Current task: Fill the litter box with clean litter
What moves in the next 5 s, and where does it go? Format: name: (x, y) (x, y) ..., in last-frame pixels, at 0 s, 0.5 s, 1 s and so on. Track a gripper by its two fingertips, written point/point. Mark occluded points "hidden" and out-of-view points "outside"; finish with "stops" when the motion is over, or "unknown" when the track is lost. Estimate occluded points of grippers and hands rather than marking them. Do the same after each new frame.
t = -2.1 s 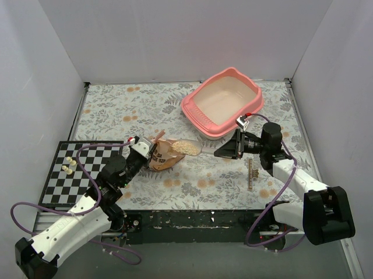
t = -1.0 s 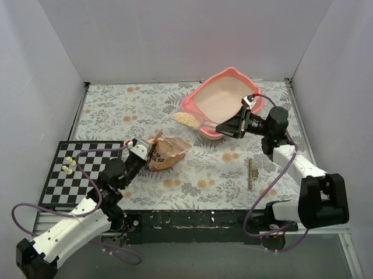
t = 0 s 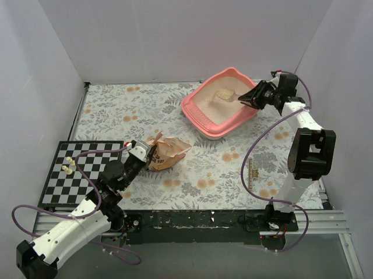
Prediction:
clear plastic scoop: (230, 96) (223, 106) (216, 116) (206, 131) (187, 141) (176, 146) hidden (175, 151) (178, 152) (183, 150) (188, 148)
robot's right gripper: (239, 99)/(240, 101) (226, 97)/(230, 97) (228, 105)/(233, 103) (218, 136)/(222, 134) (204, 141)/(207, 140) (185, 145)/(188, 144) (170, 157)/(172, 157) (185, 152)/(185, 152) (193, 152)/(192, 154) (200, 150)/(200, 151) (206, 152)/(206, 153)

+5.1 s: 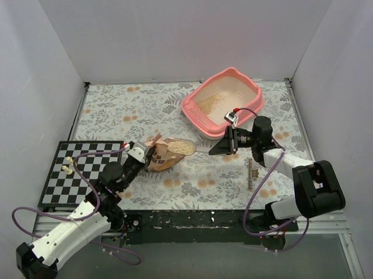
clear plastic scoop: (189, 148) (194, 145) (202, 126) (221, 103) (234, 93) (232, 101) (229, 96) (209, 110) (188, 133) (178, 143) (174, 145)
robot's right gripper: (209, 152)/(209, 152) (216, 150)/(216, 151) (222, 129)/(222, 130) (236, 108)/(237, 111) (246, 98)/(248, 100) (238, 105)/(242, 105) (236, 100)/(240, 99) (222, 120)/(225, 119) (205, 138)/(208, 136) (192, 142)/(195, 140) (173, 147)/(175, 147)

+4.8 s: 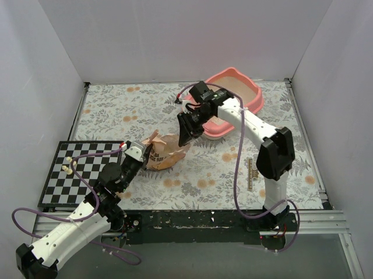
clear plastic scoop: (174, 145) hidden hidden hidden (178, 143) (181, 144) (188, 143) (196, 136) (207, 121) (227, 109) (231, 101)
robot's right gripper: (180, 145)/(183, 145) (170, 149)/(172, 149) (170, 142)/(172, 143) (174, 137)/(176, 138) (188, 138)/(189, 139) (200, 144)/(201, 145) (212, 143)/(212, 144) (218, 139)/(218, 140) (228, 122)/(228, 124) (243, 111)/(244, 114) (235, 105)/(239, 106)

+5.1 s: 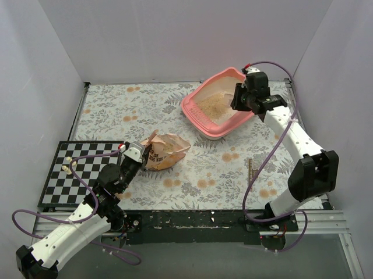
clear plastic scoop: (230, 100) (222, 96) (196, 125) (183, 138) hidden hidden hidden hidden (175, 152) (180, 151) (183, 153)
robot's right gripper: (233, 105)/(237, 105) (225, 103)/(230, 102) (211, 125)/(214, 123) (196, 135)/(199, 134) (180, 139)/(184, 138) (169, 148)/(171, 148) (170, 157)/(172, 158) (178, 155)/(179, 156) (187, 154)/(187, 154) (196, 154)/(196, 155) (200, 155)/(200, 156)

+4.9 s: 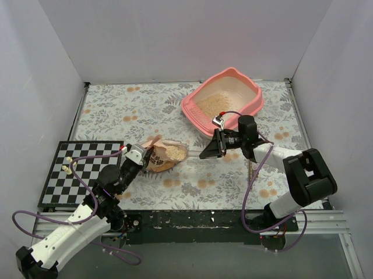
clear plastic scoop: (183, 153) (186, 153) (189, 152) (192, 153) (192, 151) (191, 145) (192, 141) (192, 138) (193, 125) (206, 105) (222, 95)
robot's left gripper: (153, 146)/(154, 147) (159, 149)/(160, 150) (160, 149)/(161, 150) (159, 149)/(160, 150) (157, 148)/(159, 149) (154, 147)/(156, 148) stops
robot's right gripper: (199, 155)/(200, 156) (202, 155)/(203, 156) (208, 155)/(209, 156) (211, 158)/(211, 159) (212, 155)/(212, 157) (214, 151)/(213, 153) (215, 147)/(214, 149) (215, 144)/(214, 146) (214, 133)/(213, 135) (224, 112)/(223, 115) (236, 103)/(235, 105)

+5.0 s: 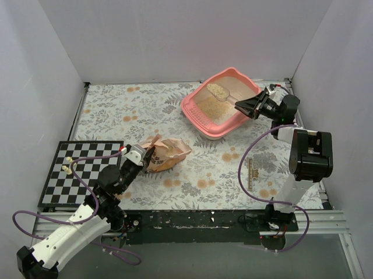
clear plastic scoop: (223, 94) (232, 99) (222, 91) (221, 96) (218, 123) (212, 155) (225, 171) (235, 171) (239, 171) stops
tan printed litter bag: (166, 155) (166, 154) (166, 154) (166, 154) (166, 153) (166, 153) (166, 153) (171, 156) (188, 167) (188, 169) (187, 172)
robot's left gripper: (154, 146)/(155, 147) (153, 145)/(155, 146) (152, 144)/(154, 145) (151, 144)/(153, 145) (151, 144)/(152, 145) (149, 143)/(151, 144) (152, 141)/(154, 142) (176, 141)/(177, 142) (176, 156)/(176, 158) stops
robot's right gripper: (236, 103)/(235, 105) (239, 105)/(241, 107) (227, 96)/(231, 96) (229, 104)/(233, 103) (228, 126)/(232, 125) (223, 170)/(226, 168) (216, 164)/(228, 158) (213, 156)/(223, 145) (217, 161)/(225, 146) (213, 172)/(216, 157) (214, 171)/(218, 155)

